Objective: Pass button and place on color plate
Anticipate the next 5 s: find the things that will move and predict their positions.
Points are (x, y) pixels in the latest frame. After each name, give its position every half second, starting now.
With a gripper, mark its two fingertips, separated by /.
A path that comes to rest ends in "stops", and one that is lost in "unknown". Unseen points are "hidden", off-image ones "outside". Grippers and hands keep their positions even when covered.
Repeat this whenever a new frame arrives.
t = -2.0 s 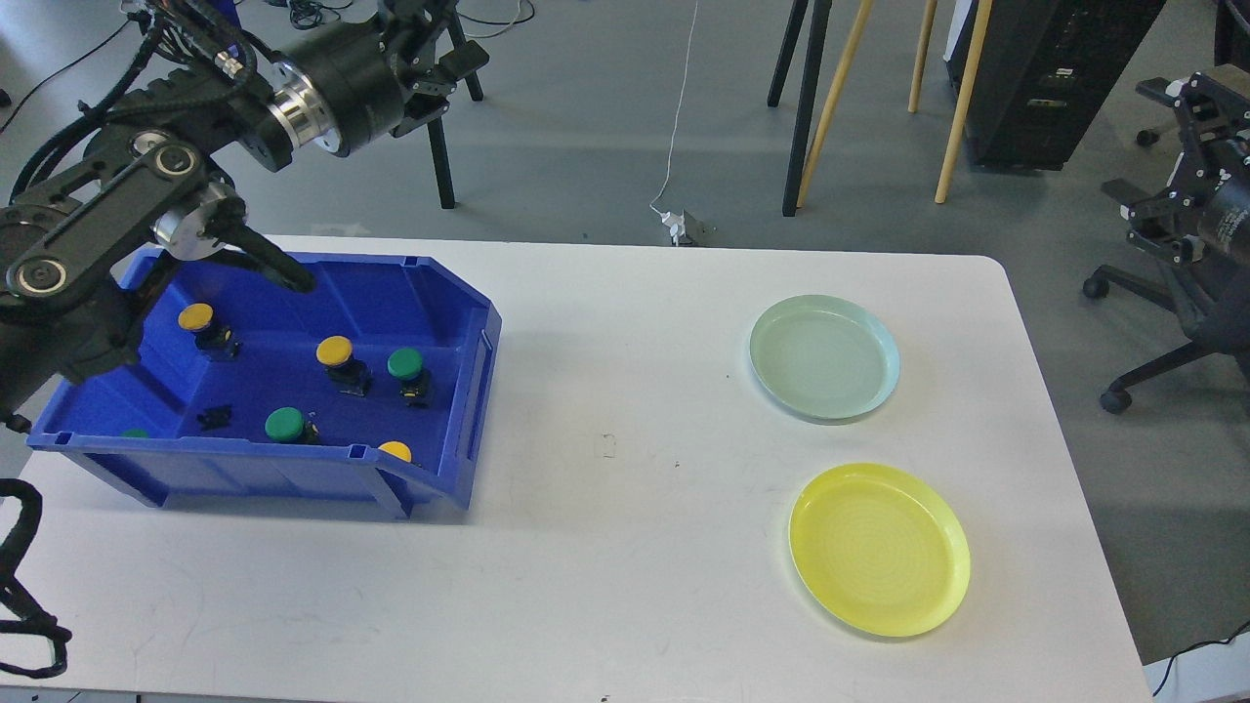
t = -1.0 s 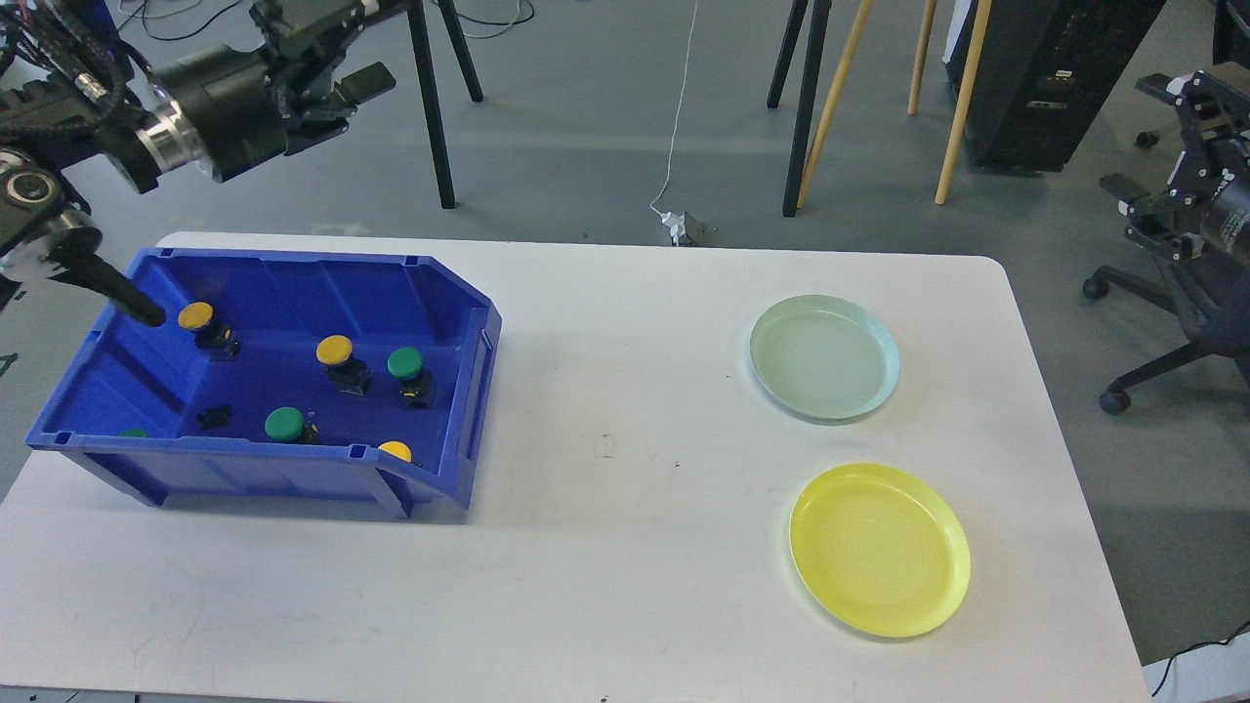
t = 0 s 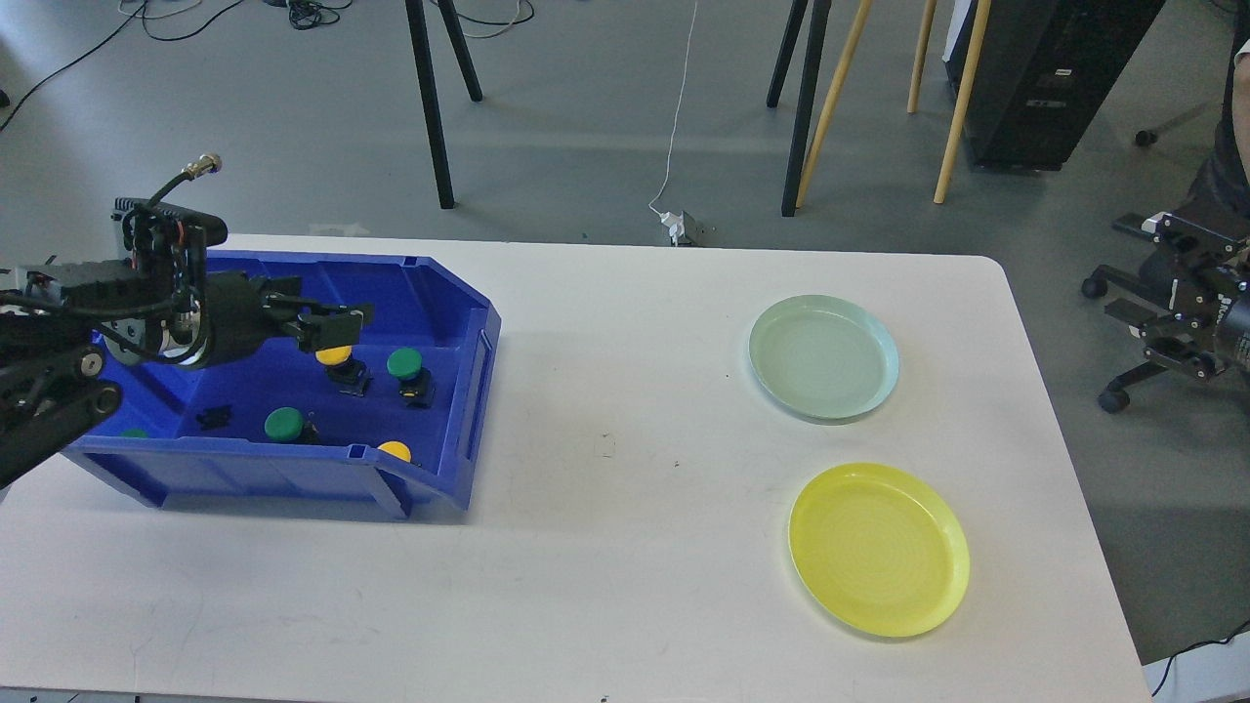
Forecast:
yellow push button: (344, 365) (344, 365) (344, 365) (344, 365) (347, 365) (331, 345) (286, 299) (392, 157) (617, 52) (698, 26) (724, 25)
robot's left gripper: (356, 316)/(287, 293) (341, 354)/(272, 333) (368, 363)/(303, 346) (357, 357)/(310, 345) (344, 360)/(314, 352) (334, 352)/(308, 345) (244, 313)/(215, 308) (345, 135)/(320, 134) (633, 42)/(608, 42) (681, 20)/(655, 20) (712, 15)/(685, 13)
robot's right gripper: (1122, 224)/(1112, 303) (1124, 228)/(1114, 306) (1126, 236)/(1116, 314) (1127, 239)/(1117, 317) (1127, 241)/(1117, 318) (1130, 240)/(1121, 318) (1109, 240)/(1101, 317) (1090, 198)/(1075, 276) (1043, 130)/(1011, 217) (868, 60)/(835, 156) outside/(761, 104)

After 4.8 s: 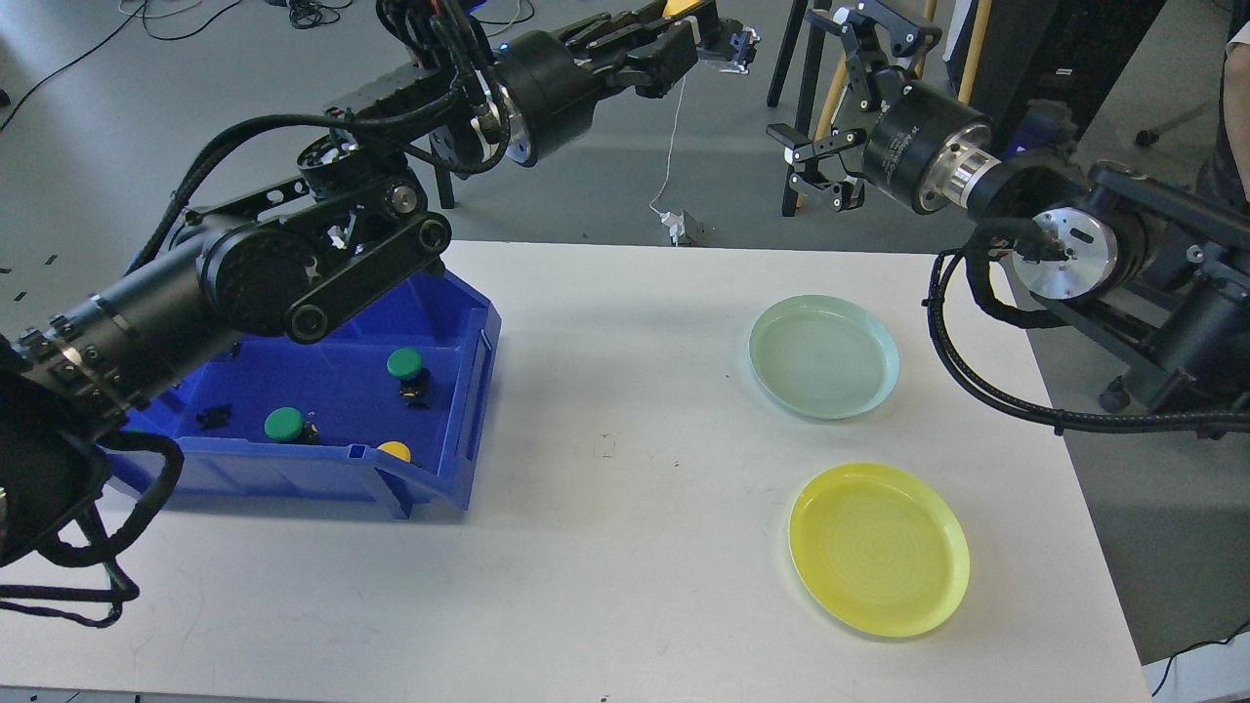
yellow push button: (715, 29) (740, 18) (742, 27) (744, 27) (742, 29) (804, 73) (892, 252) (904, 469) (885, 524) (873, 517) (873, 517)
robot's left gripper: (696, 25)/(669, 23) (729, 9)/(702, 6) (724, 21)/(697, 19) (723, 25)/(697, 23) (726, 43)/(682, 39) (732, 60)/(660, 57) (590, 44)/(527, 58) (545, 21)/(486, 46) (546, 25)/(487, 49) (515, 47)/(456, 70) (333, 261)/(262, 256)
robot's right gripper: (811, 19)/(775, 124) outside/(726, 100) outside/(725, 77) (746, 6)/(730, 52) (741, 17)/(734, 38) (755, 16)/(748, 37) (905, 205)/(900, 225) (882, 477)/(886, 495) (908, 493)/(920, 546) (920, 446)/(930, 514) (991, 300)/(986, 370)

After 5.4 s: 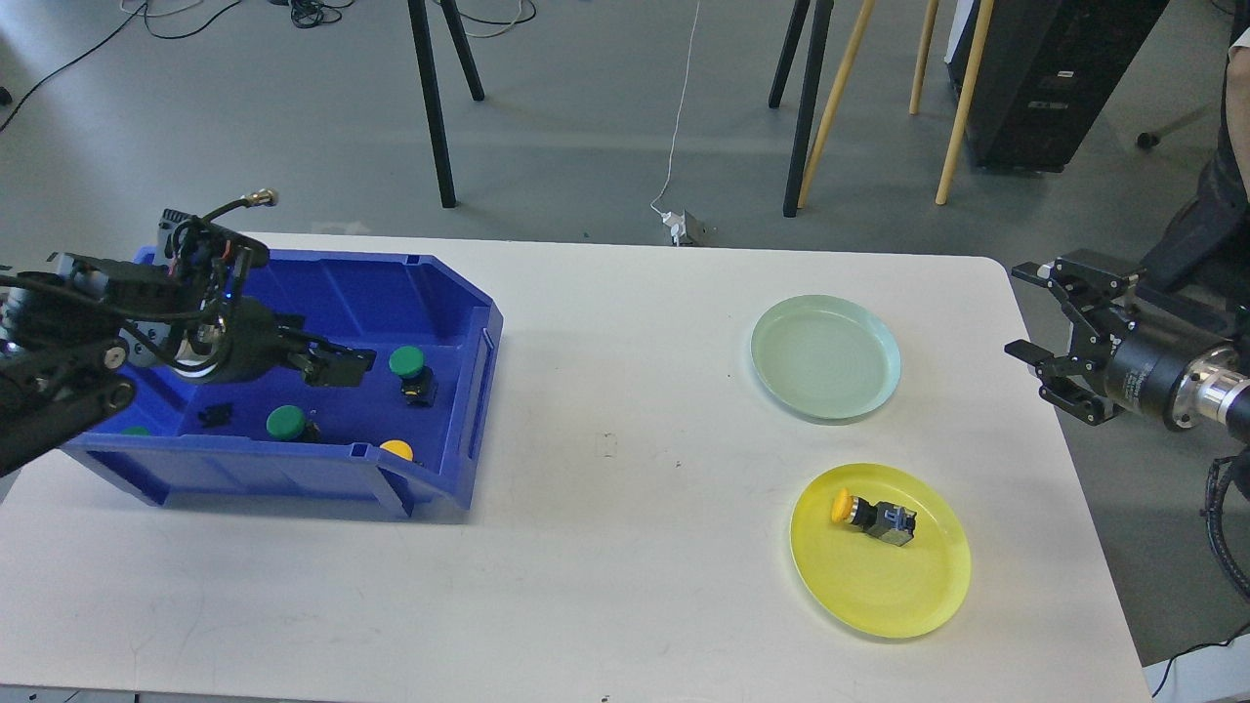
green push button: (410, 377) (410, 377) (410, 377) (409, 376) (391, 308) (359, 179) (496, 50) (684, 30) (752, 15) (779, 2) hidden
robot's left gripper: (349, 360)/(282, 329) (417, 374)/(356, 340) (415, 377)/(360, 350) (402, 372)/(373, 358) (363, 343)/(338, 331) (285, 228)/(255, 218) (504, 14)/(477, 22) (676, 29)/(649, 47) outside outside outside
robot's right gripper: (1019, 272)/(1010, 343) (1027, 265)/(1019, 336) (1025, 270)/(1017, 341) (1024, 272)/(1016, 342) (1038, 269)/(1030, 338) (1002, 240)/(994, 310) (989, 146)/(966, 222) (886, 38)/(853, 127) outside/(825, 73) outside/(817, 34) outside/(811, 6)

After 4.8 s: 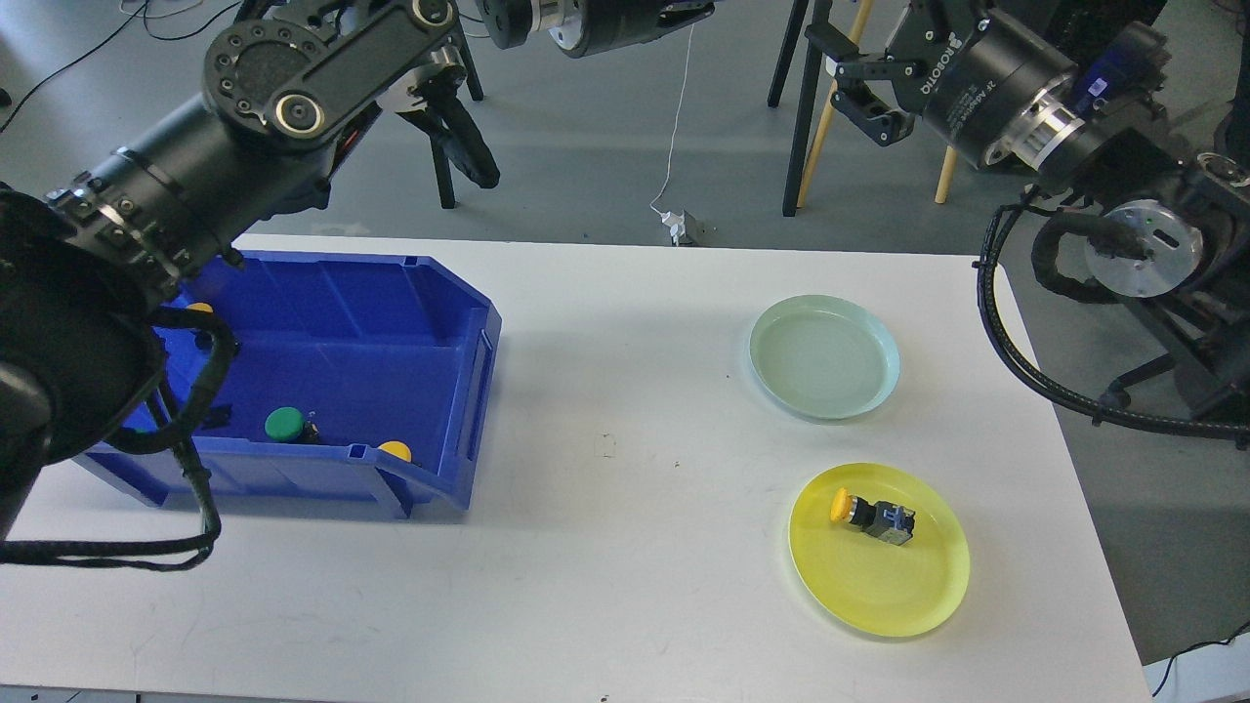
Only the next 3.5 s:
green push button: hidden hidden hidden hidden hidden (924, 271) (875, 309) (809, 328)
robot's left gripper: outside outside outside outside/(729, 14) outside/(688, 56) outside/(461, 13) outside outside
robot's right gripper: outside/(813, 18) outside outside outside outside (946, 193)/(945, 211) (868, 297)/(874, 337) (861, 280)/(872, 345)

